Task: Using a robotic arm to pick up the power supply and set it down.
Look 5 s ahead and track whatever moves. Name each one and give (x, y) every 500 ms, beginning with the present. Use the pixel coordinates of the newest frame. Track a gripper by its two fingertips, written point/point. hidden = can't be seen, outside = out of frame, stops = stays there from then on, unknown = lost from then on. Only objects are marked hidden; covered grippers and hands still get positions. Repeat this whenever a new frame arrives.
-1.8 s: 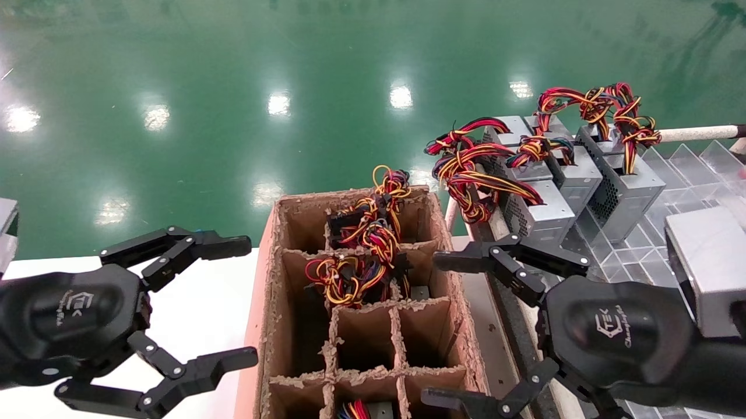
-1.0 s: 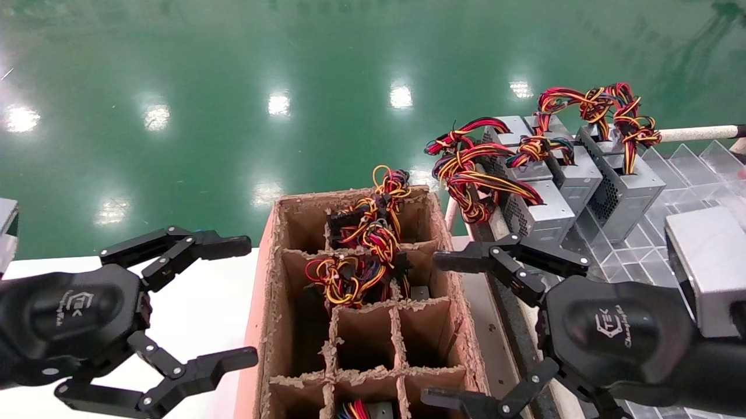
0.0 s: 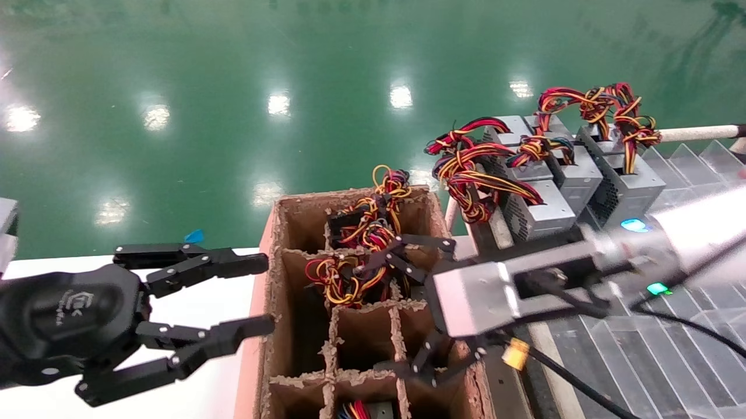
grey power supply with coloured cables: (353, 283) (353, 283) (353, 283) (353, 283) (352, 281) (355, 270) (367, 233) (386, 187) (449, 138) (580, 129) (665, 158)
robot's left gripper: (266, 325)/(262, 256) (272, 300)/(270, 275) (273, 290)/(272, 284) stops
robot's right gripper: (388, 356)/(373, 283) (388, 317)/(368, 259) (382, 305)/(363, 260) (379, 293)/(370, 271) (377, 277)/(375, 270) (374, 240)/(372, 236) (384, 172)/(382, 167) (427, 49)/(427, 41) outside outside outside

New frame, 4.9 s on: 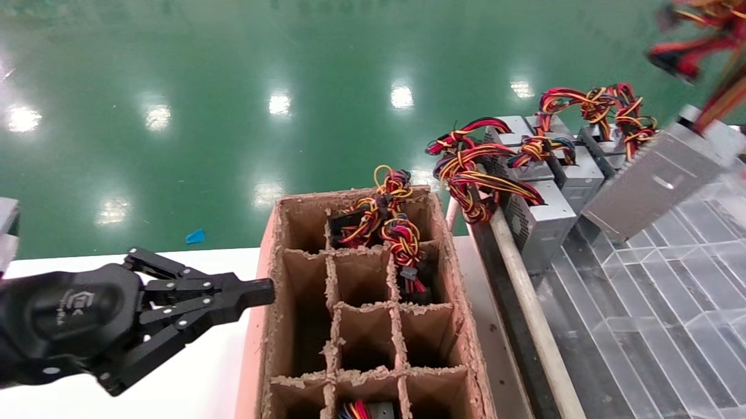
grey power supply with coloured cables: (669, 154) (647, 174) (626, 194) (609, 207) (601, 194) (583, 193) (582, 198) (586, 205) (592, 215) (605, 225) (605, 225)
robot's right gripper: outside outside (731, 131)/(734, 126) (666, 117)/(668, 112) (644, 104)/(647, 99) (592, 115)/(594, 111) (593, 125)/(595, 121) (605, 128)/(607, 123) (632, 133)/(640, 114) (622, 154)/(641, 102) (559, 205)/(577, 134)

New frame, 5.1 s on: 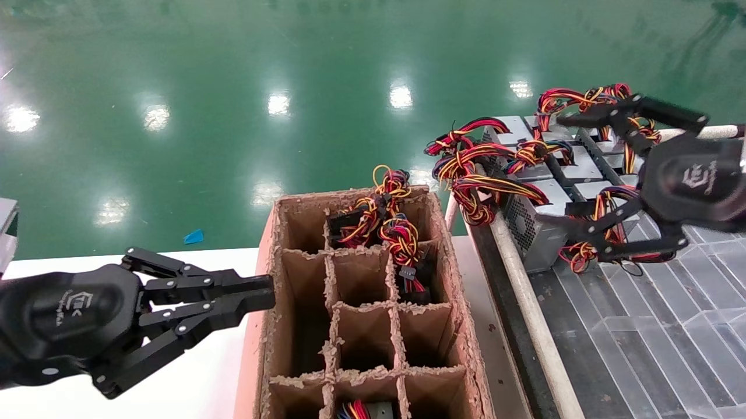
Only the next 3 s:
robot's left gripper: (273, 291)/(272, 283) (272, 305)/(269, 271) (264, 331)/(258, 253) (254, 348)/(249, 243) stops
robot's right gripper: (548, 216)/(565, 142) (499, 272)/(511, 191) (461, 348)/(466, 252) (444, 405)/(446, 292) (445, 398)/(447, 287) stops

